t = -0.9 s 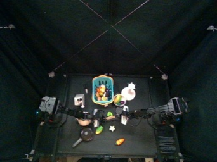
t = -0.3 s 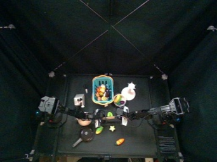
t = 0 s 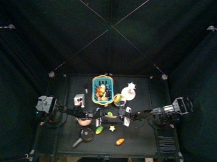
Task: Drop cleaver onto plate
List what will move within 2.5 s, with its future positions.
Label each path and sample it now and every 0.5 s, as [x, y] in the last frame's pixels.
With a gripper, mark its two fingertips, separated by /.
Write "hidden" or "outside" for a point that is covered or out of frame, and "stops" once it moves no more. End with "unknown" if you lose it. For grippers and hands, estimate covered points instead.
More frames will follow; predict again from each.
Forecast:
toy cleaver: [111, 117] [121, 114] [122, 115] [122, 115] stops
robot's left gripper: [110, 118]/[109, 124] [106, 115]/[105, 122] [100, 113]/[99, 120] stops
robot's right gripper: [118, 118]/[118, 116] [126, 118]/[127, 116] [128, 119]/[129, 118] [127, 119]/[129, 115] [128, 119]/[130, 113] [127, 118]/[130, 112]

